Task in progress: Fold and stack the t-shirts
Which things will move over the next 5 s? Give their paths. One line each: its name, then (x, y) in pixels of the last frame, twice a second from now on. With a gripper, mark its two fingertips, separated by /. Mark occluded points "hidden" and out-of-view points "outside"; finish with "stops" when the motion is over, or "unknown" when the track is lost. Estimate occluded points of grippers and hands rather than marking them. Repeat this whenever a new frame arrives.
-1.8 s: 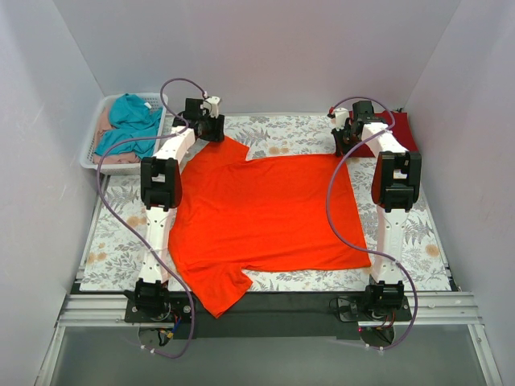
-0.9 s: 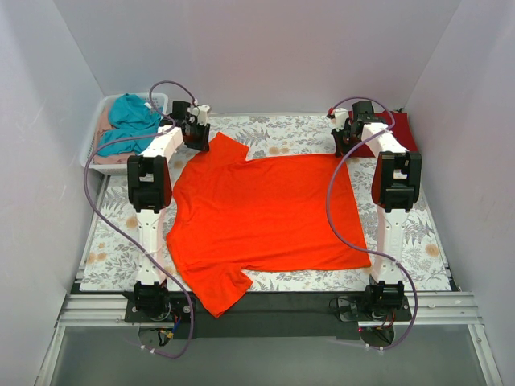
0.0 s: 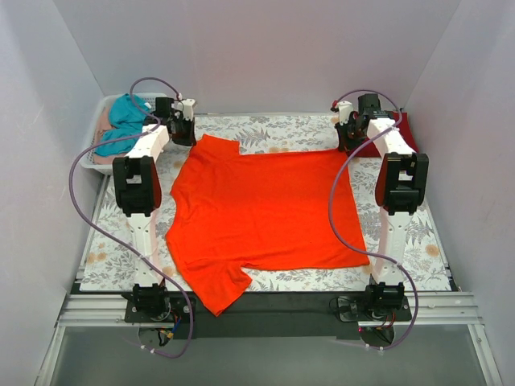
orange t-shirt: (258, 215) (258, 213) (258, 216) (258, 223) (257, 227) stops
robot's left gripper: (195, 143)/(197, 143) (195, 140)/(197, 140) (186, 151)/(188, 151) (183, 171)/(185, 172) (185, 198)/(187, 199) (186, 204)/(187, 205) (182, 180)/(191, 181) (185, 183)/(195, 182) (184, 182)/(193, 182) (189, 187)/(191, 187) (190, 192)/(191, 192)
robot's right gripper: (340, 150)/(340, 150) (342, 146)/(342, 146) (348, 150)/(348, 150) (348, 159)/(348, 159) (347, 179)/(347, 179) (347, 182)/(347, 182) (353, 190)/(355, 189) (354, 196)/(356, 193) (351, 185)/(355, 182) (343, 176)/(348, 172) (263, 164)/(267, 158)

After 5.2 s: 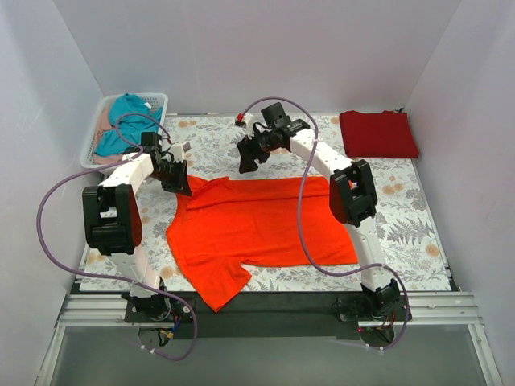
robot's left gripper: (190, 194)/(192, 194) (191, 195)/(192, 195) (190, 195)/(191, 195) (188, 207)/(189, 207) (189, 215)/(190, 216) (196, 223)/(197, 223) (202, 226)/(203, 226) (207, 228)/(209, 228) (199, 223)/(207, 225) (179, 184)/(189, 181) (183, 178)/(189, 175)
robot's right gripper: (240, 171)/(248, 160) (225, 177)/(232, 167) (223, 184)/(223, 184) (226, 189)/(226, 189) (228, 199)/(228, 199) (232, 203)/(232, 203) (234, 205)/(234, 205) (236, 206)/(236, 206) (240, 211)/(240, 211) (255, 208)/(258, 201) (313, 174)/(315, 173)

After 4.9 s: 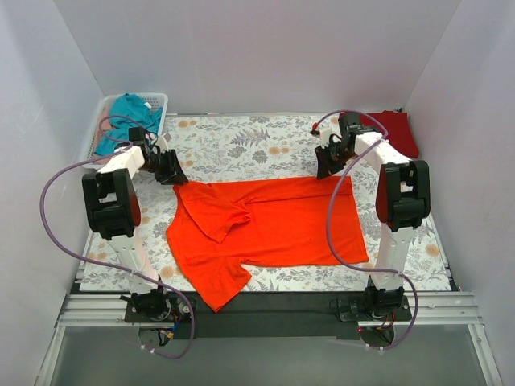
orange t-shirt: (257, 229) (258, 228) (260, 226) (260, 226) (256, 219) (253, 213) stops
robot's left gripper: (183, 183)/(188, 181) (179, 171)/(183, 170) (182, 159)/(188, 159) (183, 190)/(189, 190) (179, 175)/(184, 176) (196, 167)/(208, 169) (229, 185)/(240, 189) (229, 185)/(240, 188) (233, 183)/(242, 187) (236, 186)/(238, 187) (231, 193)/(233, 194)
robot's right gripper: (318, 178)/(320, 178) (327, 181)/(328, 180) (330, 182)/(332, 182) (329, 178)/(331, 177) (331, 182)/(332, 181) (327, 170)/(333, 166) (327, 183)/(334, 178) (331, 190)/(335, 186) (335, 191)/(336, 190) stops

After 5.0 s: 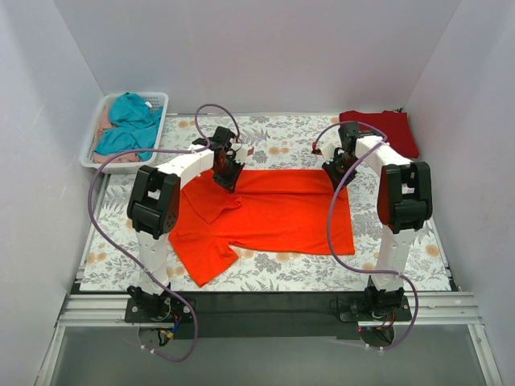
orange t-shirt: (253, 214) (253, 215) (253, 214) (250, 199) (248, 190) stops
robot's left gripper: (232, 191)/(234, 192) (227, 186)/(237, 191) (192, 173)/(199, 173) (187, 179)/(193, 178) (180, 155)/(196, 155) (179, 199)/(192, 204) (179, 206)/(191, 212) (179, 208)/(191, 214) (177, 208)/(189, 214) (178, 222)/(188, 230) (180, 225)/(186, 232)
robot's right gripper: (336, 192)/(336, 192) (333, 195)/(337, 191) (326, 180)/(327, 179) (325, 176)/(325, 176) (318, 155)/(327, 147) (319, 206)/(324, 198) (329, 220)/(333, 212) (337, 224)/(341, 216) (341, 224)/(343, 221) (343, 221)/(343, 221) (344, 220)/(344, 220)

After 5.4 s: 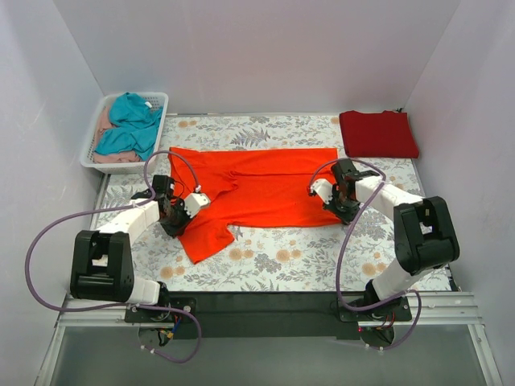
robot's left gripper: (182, 233)/(183, 235) (176, 228)/(177, 229) (179, 205)/(180, 206) (179, 195)/(180, 196) (179, 188)/(180, 189) (180, 188)/(182, 188) (178, 183)/(184, 187) (156, 206)/(166, 207) (161, 213)/(173, 213) (165, 213)/(171, 213) (168, 218)/(169, 218)
robot's right gripper: (345, 222)/(345, 222) (351, 219)/(351, 219) (349, 196)/(349, 196) (345, 188)/(345, 188) (346, 188)/(346, 188) (345, 188)/(345, 188) (342, 189)/(348, 182) (353, 198)/(360, 195) (344, 203)/(352, 201) (344, 203)/(347, 202) (346, 206)/(346, 206)

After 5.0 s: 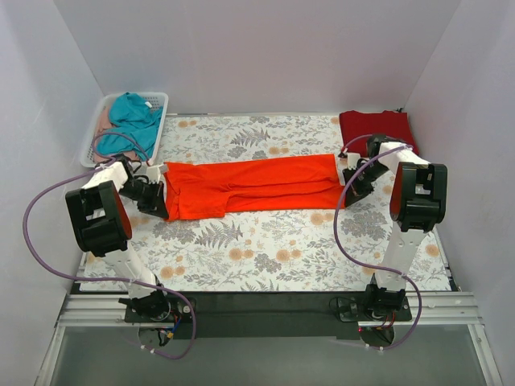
orange t-shirt: (251, 187) (251, 187) (255, 188) (262, 190) stops
robot's left gripper: (168, 217)/(169, 217) (169, 221)/(170, 221) (167, 225)/(168, 225) (164, 225)/(169, 226) (188, 227)/(195, 228) (189, 224)/(198, 223) (195, 222)/(196, 222) (200, 185)/(201, 185) (206, 169)/(207, 168) (218, 168)/(219, 168) (218, 172)/(219, 171)
robot's right gripper: (346, 205)/(346, 205) (341, 208)/(347, 208) (348, 211)/(348, 211) (353, 218)/(360, 217) (351, 207)/(356, 206) (331, 199)/(335, 197) (278, 207)/(284, 201) (276, 209)/(283, 204) (290, 212)/(297, 206) (291, 213)/(298, 207) (272, 189)/(278, 183)

